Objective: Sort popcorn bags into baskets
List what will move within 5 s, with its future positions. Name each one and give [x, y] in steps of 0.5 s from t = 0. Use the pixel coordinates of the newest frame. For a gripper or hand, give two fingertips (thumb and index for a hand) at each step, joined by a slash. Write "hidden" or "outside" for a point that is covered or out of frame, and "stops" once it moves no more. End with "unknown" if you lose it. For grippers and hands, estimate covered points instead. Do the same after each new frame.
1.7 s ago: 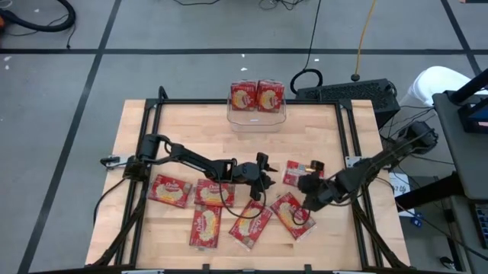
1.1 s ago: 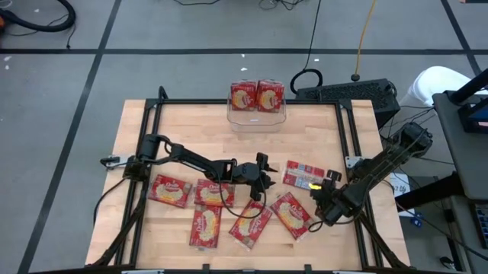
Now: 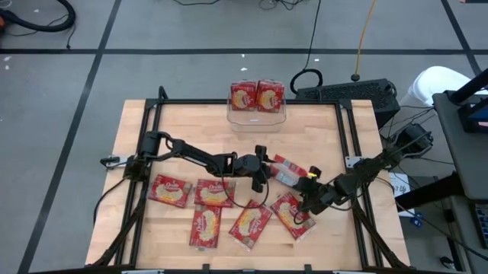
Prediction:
red popcorn bag: [288, 172] [282, 176] [278, 178] [278, 178] [278, 178] [278, 178] [274, 176] [270, 172] [267, 169] [267, 167] [264, 159]
robot's left gripper: [277, 163]/[275, 174] [275, 164]/[273, 175] [265, 165]/[264, 177] [266, 183]/[264, 195] [265, 178]/[264, 189] [268, 179]/[266, 190] [268, 179]/[267, 190] [268, 180]/[267, 192] [260, 169]/[260, 185] [255, 158]/[258, 173] [261, 162]/[261, 167]
robot's right gripper: [293, 186]/[293, 186] [285, 190]/[285, 190] [284, 188]/[284, 188] [285, 190]/[285, 190] [292, 198]/[291, 190] [294, 194]/[292, 187] [287, 191]/[287, 191] [278, 182]/[278, 182] [273, 175]/[273, 175] [273, 170]/[273, 170] [273, 169]/[273, 169]

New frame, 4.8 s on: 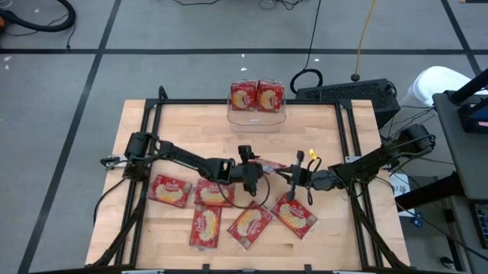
red popcorn bag: [267, 167] [260, 147] [253, 127] [260, 122] [267, 125] [263, 127] [258, 123] [258, 122] [258, 121] [255, 117] [249, 109]
robot's left gripper: [260, 157]/[261, 169] [259, 157]/[260, 159] [246, 126]/[246, 128] [260, 117]/[260, 119] [271, 128]/[271, 130] [268, 130]/[267, 137] [235, 102]/[239, 121] [250, 108]/[251, 124] [248, 111]/[249, 121] [247, 115]/[247, 116] [238, 96]/[238, 98]
robot's right gripper: [273, 169]/[273, 169] [278, 161]/[278, 160] [288, 142]/[290, 137] [280, 132]/[282, 121] [273, 138]/[274, 126] [272, 135]/[272, 133] [267, 126]/[267, 125] [266, 126]/[266, 126] [265, 127]/[266, 126] [265, 127]/[266, 125] [275, 125]/[278, 119]

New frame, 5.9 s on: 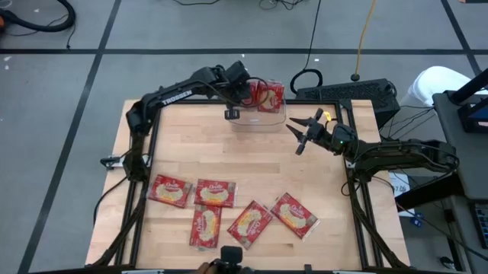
hand on the left: [216, 266]/[207, 263] [220, 257]/[210, 256] [223, 250]/[210, 248] outside outside outside outside outside outside outside outside
robot's left gripper: [238, 99]/[238, 101] [240, 98]/[240, 100] [240, 95]/[240, 97] [239, 89]/[240, 96] [238, 79]/[239, 86] [228, 85]/[230, 88] [237, 126]/[237, 127] [240, 155]/[240, 157] [239, 164]/[239, 166] stops
robot's right gripper: [286, 123]/[289, 118] [286, 123]/[289, 118] [286, 123]/[289, 118] [286, 123]/[289, 118] [286, 123]/[289, 118] [285, 128]/[287, 123] [277, 153]/[278, 147] [290, 188]/[290, 183] [298, 208]/[299, 202] [288, 202]/[291, 192] [283, 200]/[285, 193]

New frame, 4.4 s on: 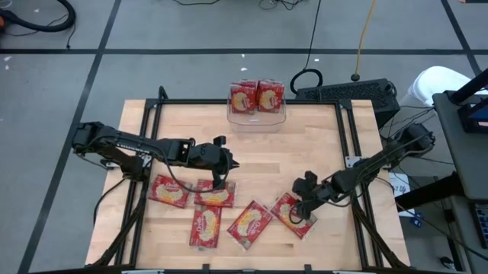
red popcorn bag: [294, 215] [293, 214] [292, 207] [287, 199] [286, 199] [285, 200] [281, 202] [278, 206] [278, 206] [277, 205] [275, 202]
robot's left gripper: [239, 164]/[239, 166] [239, 164]/[239, 166] [239, 164]/[239, 166] [258, 178]/[258, 183] [259, 184]/[262, 196] [261, 185]/[263, 195] [260, 186]/[262, 193] [260, 183]/[263, 191] [260, 187]/[261, 191] [261, 182]/[264, 188] [257, 184]/[263, 191]
robot's right gripper: [290, 203]/[293, 193] [283, 201]/[286, 193] [278, 191]/[278, 190] [274, 175]/[274, 175] [278, 190]/[279, 188] [286, 196]/[289, 186] [284, 195]/[285, 190] [287, 207]/[286, 200] [294, 227]/[291, 219] [290, 221]/[287, 214] [286, 215]/[284, 208]

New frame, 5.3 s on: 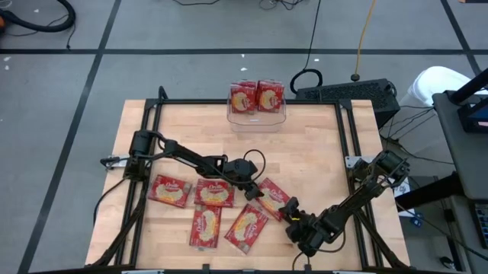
red popcorn bag: [273, 199] [269, 186] [264, 172] [258, 163] [251, 157] [248, 159] [246, 162] [246, 162] [253, 154] [263, 116] [268, 100]
robot's left gripper: [257, 188]/[263, 197] [262, 189]/[263, 192] [263, 174]/[263, 175] [252, 149]/[252, 151] [247, 150]/[247, 151] [242, 157]/[242, 160] [242, 159]/[242, 162] [234, 144]/[238, 157] [221, 140]/[226, 153] stops
robot's right gripper: [283, 211]/[280, 206] [280, 207]/[278, 201] [279, 208]/[279, 200] [273, 167]/[277, 158] [260, 151]/[263, 138] [248, 161]/[249, 148] [248, 161]/[248, 156] [251, 158]/[251, 158] [257, 145]/[257, 145] [269, 107]/[269, 107] [271, 89]/[271, 89]

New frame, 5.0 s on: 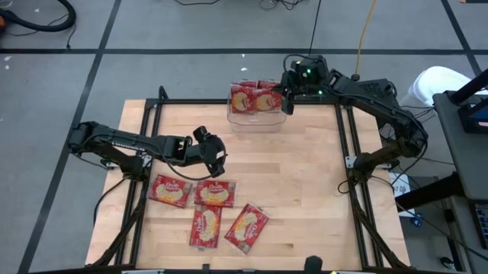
robot's left gripper: [221, 141]/[227, 154] [221, 141]/[227, 154] [222, 141]/[227, 154] [222, 141]/[228, 154] [224, 140]/[229, 154] [224, 141]/[229, 154] [225, 141]/[230, 155] [228, 141]/[233, 155] [225, 143]/[230, 156] [220, 161]/[224, 175] [213, 178]/[216, 193]
robot's right gripper: [271, 89]/[271, 89] [271, 90]/[271, 90] [274, 92]/[274, 92] [275, 89]/[275, 89] [275, 89]/[275, 87] [272, 96]/[273, 93] [276, 107]/[276, 105] [280, 95]/[280, 95] [273, 106]/[273, 106] [267, 159]/[267, 159] [273, 182]/[273, 182]

